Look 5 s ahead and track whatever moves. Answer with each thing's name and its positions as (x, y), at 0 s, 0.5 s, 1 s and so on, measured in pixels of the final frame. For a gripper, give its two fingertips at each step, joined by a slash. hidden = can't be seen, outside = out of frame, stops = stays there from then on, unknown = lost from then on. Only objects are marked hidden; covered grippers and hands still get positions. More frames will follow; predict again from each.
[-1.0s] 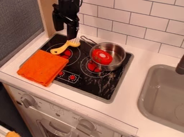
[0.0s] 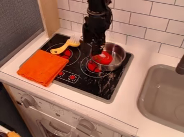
red round toy: (102, 57) (102, 57) (103, 56) (102, 55) (102, 54) (98, 50) (87, 50) (77, 66) (69, 80) (57, 85) (59, 88)
small steel pan: (107, 56) (107, 56) (107, 56) (106, 55) (105, 54) (102, 55) (100, 57) stops
black robot gripper: (87, 42)/(96, 54) (93, 46)/(102, 57) (97, 49)/(106, 59) (99, 49)/(108, 59) (101, 50)/(109, 59) (98, 45)/(106, 54) (87, 46)/(95, 54) (78, 61)/(86, 72) (79, 71)/(88, 82) (82, 65)/(95, 76) (77, 56)/(88, 64)

